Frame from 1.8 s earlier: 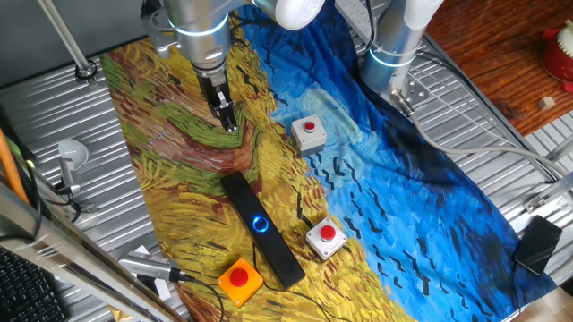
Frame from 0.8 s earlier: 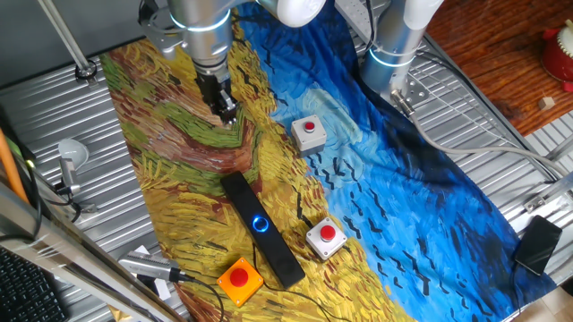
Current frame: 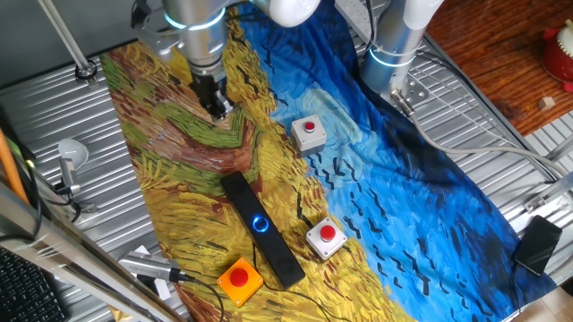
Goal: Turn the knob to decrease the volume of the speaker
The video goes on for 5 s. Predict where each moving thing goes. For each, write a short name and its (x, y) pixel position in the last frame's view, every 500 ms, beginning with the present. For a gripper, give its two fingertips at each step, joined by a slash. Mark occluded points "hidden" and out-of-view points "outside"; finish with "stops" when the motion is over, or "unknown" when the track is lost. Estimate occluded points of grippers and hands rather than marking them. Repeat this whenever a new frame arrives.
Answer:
gripper: (215, 123)/(215, 123) (217, 134)/(217, 134) (217, 135)/(217, 135) (217, 135)/(217, 135) (220, 142)/(220, 142) (230, 164)/(230, 164) (237, 174)/(237, 174) (237, 174)/(237, 174) (243, 184)/(243, 184) (253, 204)/(253, 204) (256, 208)/(256, 208)

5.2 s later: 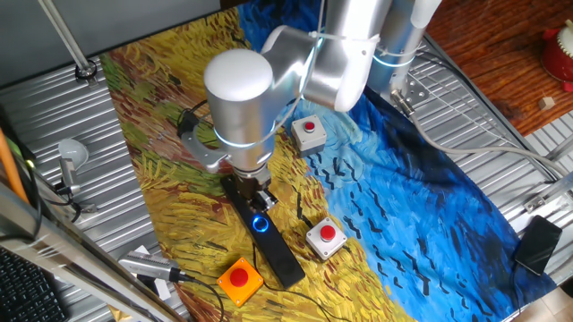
gripper: (256, 208)/(256, 208) (258, 215)/(256, 213) (265, 227)/(252, 211) (267, 229)/(253, 211) (270, 229)/(256, 211) (269, 227)/(259, 215) (269, 228)/(260, 216) stops

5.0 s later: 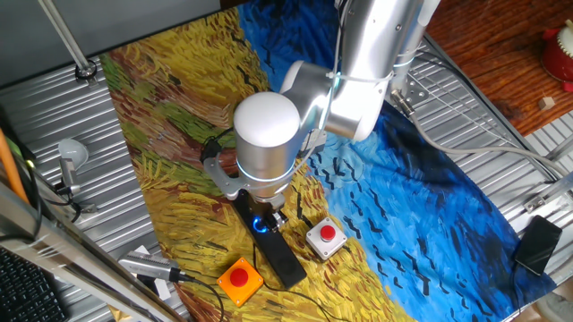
gripper: (268, 226)/(262, 219) (269, 225)/(262, 219) (270, 224)/(262, 219) (270, 223)/(262, 219) (270, 223)/(261, 220) (271, 222)/(261, 221) (271, 221)/(261, 222) (271, 220)/(261, 222) (272, 220)/(260, 222) stops

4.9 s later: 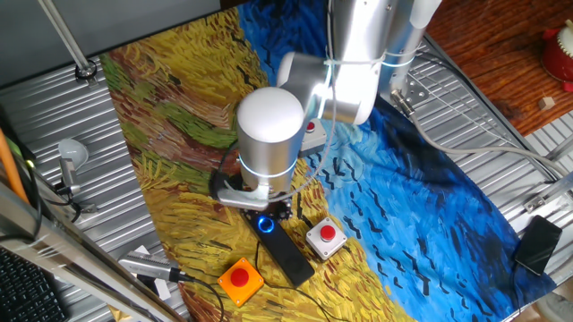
gripper: (277, 220)/(253, 215) (271, 225)/(251, 212) (269, 232)/(253, 215) (269, 235)/(255, 217) (270, 232)/(259, 219) (270, 231)/(260, 219) (270, 230)/(260, 218) (270, 230)/(261, 219) (269, 227)/(262, 221) stops

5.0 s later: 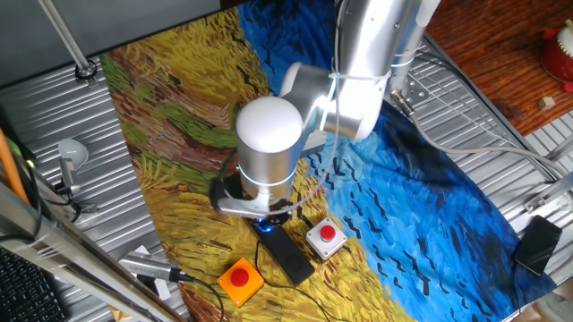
gripper: (270, 225)/(261, 223) (271, 223)/(261, 225) (270, 221)/(262, 226) (272, 219)/(261, 228) (279, 214)/(254, 231) (278, 220)/(255, 226) (277, 225)/(254, 221) (275, 229)/(255, 216) (273, 231)/(256, 214) (271, 229)/(260, 217) (269, 227)/(262, 220)

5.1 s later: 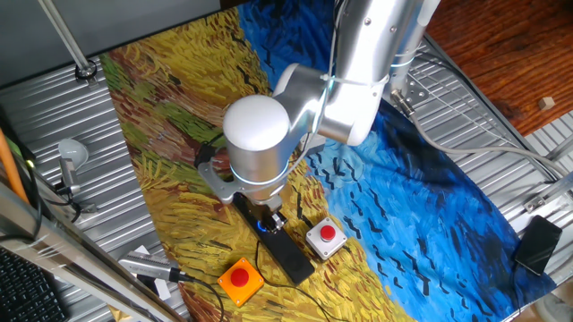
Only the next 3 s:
gripper: (269, 227)/(262, 220) (269, 226)/(262, 220) (271, 225)/(262, 222) (271, 224)/(262, 223) (277, 224)/(257, 222) (281, 224)/(250, 214) (260, 199)/(241, 191)

